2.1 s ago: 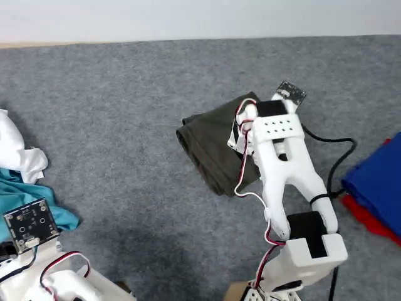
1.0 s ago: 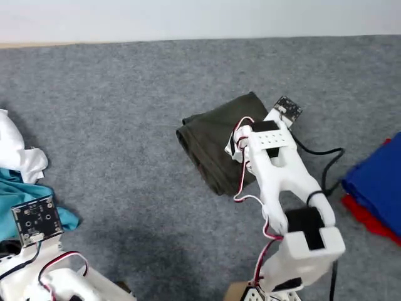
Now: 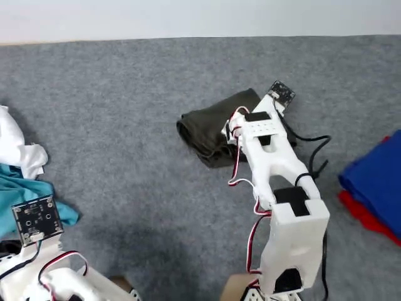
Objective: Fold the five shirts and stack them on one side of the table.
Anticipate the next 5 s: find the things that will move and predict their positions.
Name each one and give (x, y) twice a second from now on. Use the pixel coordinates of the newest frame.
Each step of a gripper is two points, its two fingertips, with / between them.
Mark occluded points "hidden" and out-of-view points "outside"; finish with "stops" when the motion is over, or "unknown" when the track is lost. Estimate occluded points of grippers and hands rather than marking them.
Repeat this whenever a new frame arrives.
dark olive green shirt: (234, 130) (229, 128) (228, 125) (260, 135) (302, 143) (332, 146) (355, 152) (360, 153) (355, 149) (355, 146) (372, 153)
right gripper: (242, 143)/(248, 147) (242, 135)/(248, 139) (245, 129)/(251, 132) (280, 132)/(286, 136) (323, 137)/(330, 141) (352, 138)/(358, 142) (381, 145)/(387, 150) (385, 144)/(391, 149) (374, 135)/(380, 140) (371, 128)/(377, 133) (395, 130)/(400, 135)

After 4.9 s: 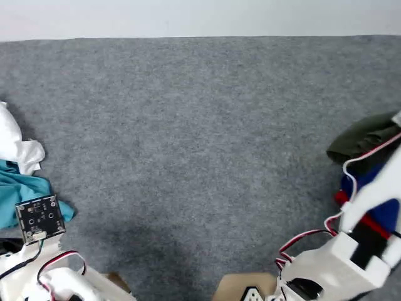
dark olive green shirt: (370, 147) (383, 177) (384, 179) (381, 184) (372, 191) (372, 191) (374, 190) (375, 188) stops
right gripper: (395, 130)/(400, 135) outside outside outside (365, 162)/(373, 168) (379, 165)/(388, 171) (384, 173)/(392, 179) (393, 176)/(399, 184) outside outside (382, 162)/(393, 168)

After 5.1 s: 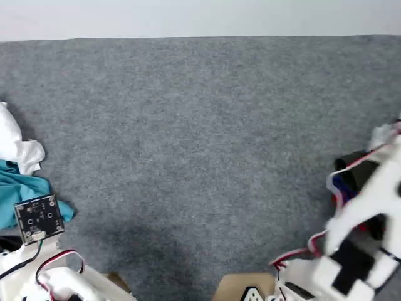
dark olive green shirt: (375, 187) (375, 187) (375, 187) (375, 187) (375, 187) (375, 187) (376, 187) (380, 188) (388, 189) stops
teal shirt: (26, 198) (26, 198) (26, 198) (26, 198) (26, 198) (26, 198) (27, 199) (30, 203) (39, 208) (41, 204) (50, 187)
left gripper: (17, 240)/(4, 243) (17, 240)/(4, 243) (13, 245)/(1, 248) (11, 220)/(1, 224) (14, 199)/(3, 203) (34, 194)/(11, 199) (46, 193)/(13, 200) (55, 194)/(21, 202) (69, 202)/(41, 207) (67, 195)/(55, 197) (80, 157)/(73, 158)
right gripper: (382, 162)/(393, 168) (286, 164)/(298, 167) (273, 192)/(284, 193) (267, 188)/(279, 191) (262, 192)/(274, 195) (261, 214)/(271, 215) (262, 218)/(272, 219) stops

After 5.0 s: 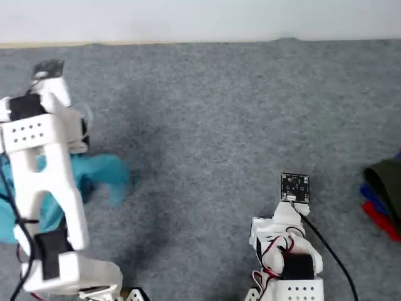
teal shirt: (50, 187) (97, 184) (122, 171) (130, 177) stops
left gripper: (80, 157)/(73, 158) (157, 150)/(149, 149) (184, 140)/(172, 135) (187, 122)/(165, 113) (143, 105)/(124, 98) (113, 97)/(94, 94) (93, 100)/(74, 98) (62, 148)/(40, 150) (38, 186)/(18, 190) (39, 199)/(19, 203) (41, 206)/(22, 210)
right gripper: (262, 218)/(272, 219) (262, 218)/(272, 219) (262, 218)/(272, 219) (260, 218)/(270, 219) (253, 216)/(264, 217) (263, 198)/(275, 200) (298, 174)/(310, 179) (286, 191)/(297, 191) (241, 204)/(249, 196) (218, 220)/(226, 207) (209, 213)/(217, 200)

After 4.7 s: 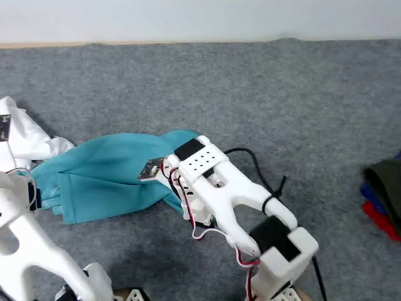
teal shirt: (130, 177) (130, 177) (130, 177) (130, 177) (130, 177) (130, 177) (129, 176) (129, 176) (129, 175) (127, 172) (129, 163)
left gripper: (39, 204)/(20, 208) (43, 207)/(23, 211) (46, 211)/(26, 214) (45, 209)/(26, 213) (44, 208)/(25, 212) (54, 214)/(35, 216) (73, 222)/(53, 218) (85, 223)/(62, 212) (78, 214)/(61, 204) (70, 199)/(63, 195) (67, 164)/(61, 161)
right gripper: (209, 227)/(217, 212) (208, 204)/(217, 192) (219, 186)/(227, 177) (215, 207)/(222, 194) (211, 228)/(218, 212) (217, 211)/(221, 206) (221, 204)/(224, 199) (221, 204)/(224, 199) (221, 204)/(224, 199) (219, 198)/(223, 193) (231, 177)/(235, 172)

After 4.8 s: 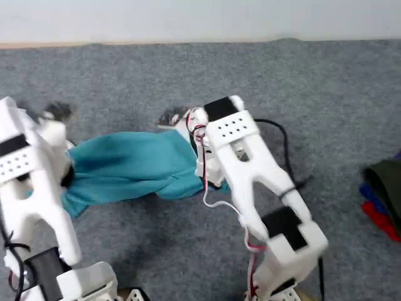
teal shirt: (125, 168) (134, 155) (147, 163) (154, 174) (157, 176) stops
left gripper: (68, 183)/(61, 180) (66, 135)/(60, 132) (78, 128)/(71, 126) (100, 154)/(86, 150) (109, 168)/(86, 160) (116, 194)/(93, 181) (119, 197)/(101, 187) (113, 187)/(104, 182) (111, 182)/(102, 176) (114, 184)/(102, 177) (113, 193)/(98, 184)
right gripper: (217, 188)/(221, 183) (253, 159)/(257, 154) (265, 147)/(269, 142) (254, 160)/(259, 155) (252, 165)/(256, 160) stops

